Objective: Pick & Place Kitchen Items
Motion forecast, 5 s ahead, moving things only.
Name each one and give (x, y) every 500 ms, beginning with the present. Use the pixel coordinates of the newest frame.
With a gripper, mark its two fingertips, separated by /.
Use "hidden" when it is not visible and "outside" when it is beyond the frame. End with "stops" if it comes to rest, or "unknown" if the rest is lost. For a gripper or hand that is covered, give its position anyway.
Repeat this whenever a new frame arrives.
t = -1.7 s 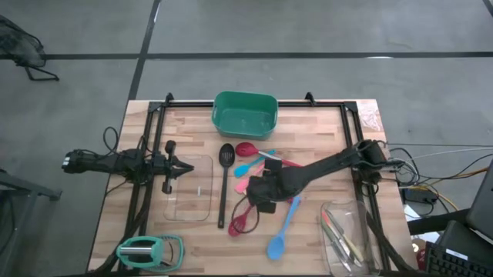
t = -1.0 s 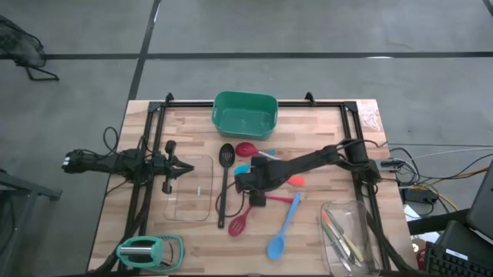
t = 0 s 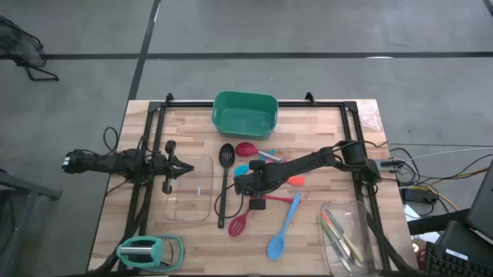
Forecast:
cream-handled knife: hidden hidden hidden hidden hidden (263, 185) (260, 182) (266, 176) (283, 202) hidden hidden
robot's right gripper: (251, 189)/(251, 185) (251, 188)/(251, 186) (249, 189)/(249, 184) (252, 192)/(252, 182) (254, 190)/(254, 184) (253, 188)/(253, 186) (246, 184)/(246, 181) (254, 176)/(255, 173) (269, 195)/(271, 192) (284, 227)/(286, 224) (310, 239)/(313, 236)

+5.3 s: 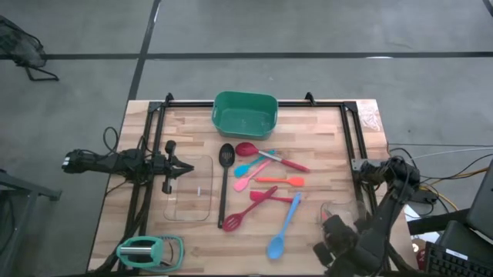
robot's right gripper: (335, 237)/(338, 235) (340, 227)/(343, 226) (339, 229)/(344, 226) (342, 230)/(342, 230) (310, 214)/(310, 213) (274, 203)/(274, 203) (270, 184)/(270, 184) (273, 171)/(274, 171) (277, 160)/(278, 159) (269, 160)/(273, 152) (272, 161)/(277, 154)

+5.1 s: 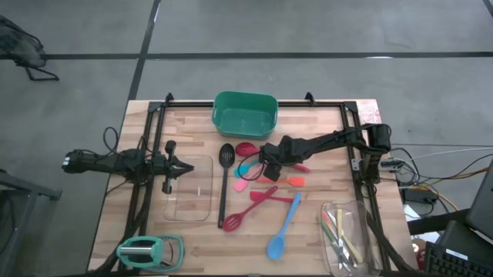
red spoon with metal neck: (268, 156) (267, 157) (265, 153) (262, 124) (262, 114) (262, 113) stops
robot's left gripper: (194, 168)/(194, 169) (194, 168)/(194, 169) (194, 168)/(194, 169) (194, 168)/(194, 169) (194, 168)/(194, 169) (194, 168)/(194, 169) (194, 168)/(194, 169) (194, 168)/(194, 169) (194, 167)/(193, 168) (179, 144)/(178, 146) (209, 144)/(210, 147)
robot's right gripper: (271, 162)/(275, 155) (268, 160)/(269, 157) (266, 159)/(267, 156) (268, 126)/(268, 122) (264, 115)/(264, 111) (259, 118)/(258, 113) (248, 118)/(248, 107) (256, 133)/(256, 133) (278, 142)/(278, 142) (299, 159)/(299, 158) (307, 152)/(307, 151)

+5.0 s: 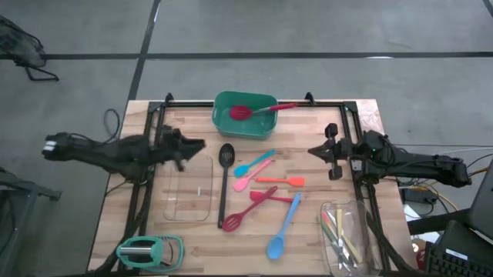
clear plastic container: (189, 188) (189, 188) (189, 188) (189, 188) (188, 188) (187, 188) (187, 188) (186, 188) (185, 189) (182, 186) (178, 182)
robot's left gripper: (209, 144)/(210, 147) (230, 159)/(235, 164) (224, 164)/(231, 169) (227, 172)/(234, 177) (225, 172)/(231, 176) (222, 175)/(228, 180) (222, 174)/(228, 179) (216, 170)/(222, 174) (229, 176)/(235, 181) (236, 176)/(242, 181) (228, 180)/(234, 185)

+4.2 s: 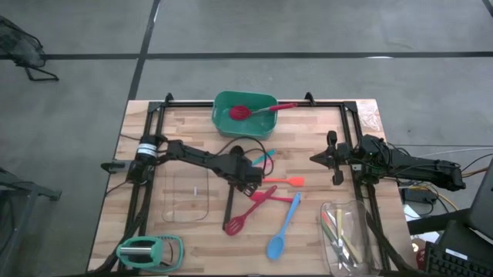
black slotted spoon: (233, 183) (233, 183) (233, 182) (233, 182) (240, 156) (248, 130) (255, 104) (251, 109) stops
clear plastic container: (185, 189) (181, 184) (177, 180) (173, 176) stops
robot's left gripper: (236, 178)/(242, 183) (230, 177)/(236, 182) (228, 180)/(234, 185) (235, 178)/(238, 181) (252, 154)/(254, 157) (259, 108)/(260, 112) (255, 98)/(257, 102) (250, 107)/(251, 111) (246, 106)/(249, 113) (236, 124)/(240, 133) (232, 153)/(236, 161)

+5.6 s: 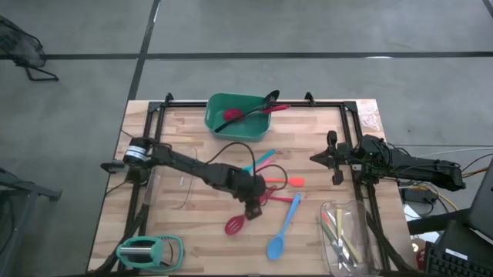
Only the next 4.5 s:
red slotted spoon: (249, 212) (248, 211) (248, 210) (247, 207) (249, 189) (245, 147) (239, 124) (237, 119) stops
robot's left gripper: (258, 196)/(261, 205) (254, 199)/(257, 207) (254, 202)/(257, 211) (254, 203)/(255, 207) (255, 196)/(255, 199) (252, 146)/(252, 149) (242, 111)/(243, 114) (240, 115)/(240, 118) (237, 111)/(239, 116) (247, 119)/(249, 127)

